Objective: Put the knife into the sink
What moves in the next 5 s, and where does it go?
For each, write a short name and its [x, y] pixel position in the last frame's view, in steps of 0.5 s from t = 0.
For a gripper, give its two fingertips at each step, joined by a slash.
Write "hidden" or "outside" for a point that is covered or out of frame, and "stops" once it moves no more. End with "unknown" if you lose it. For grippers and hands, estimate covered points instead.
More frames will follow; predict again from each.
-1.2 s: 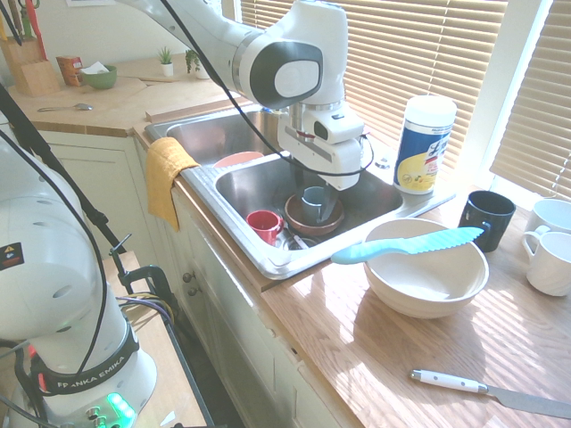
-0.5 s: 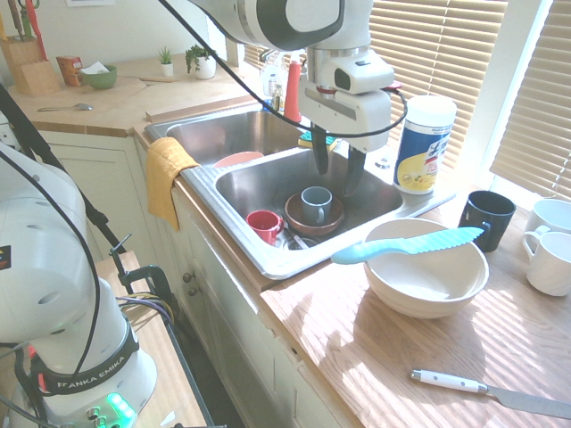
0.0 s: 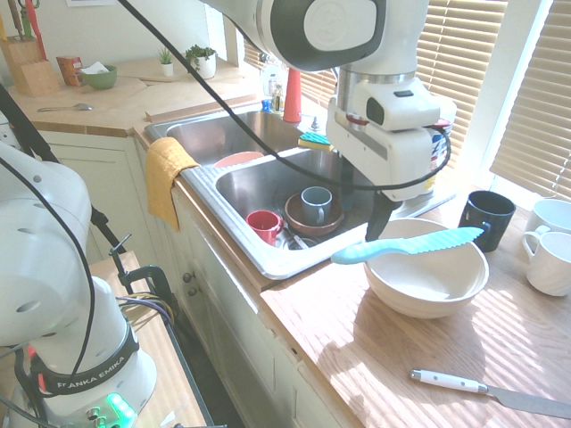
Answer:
light blue plastic knife: [407, 244] [407, 244] [407, 244] [406, 241] [405, 237] [398, 204] [365, 162] [304, 176] [304, 211] [309, 223] [314, 232]
robot gripper: [348, 210]/[370, 242] [365, 233]/[390, 267] [372, 243]/[394, 271] [379, 246]/[393, 264] [384, 247]/[392, 257] [378, 214]/[387, 224] [347, 171]/[356, 180] [291, 183]/[299, 191] [291, 217]/[299, 225] [296, 228]/[303, 236] [302, 235]/[308, 243]

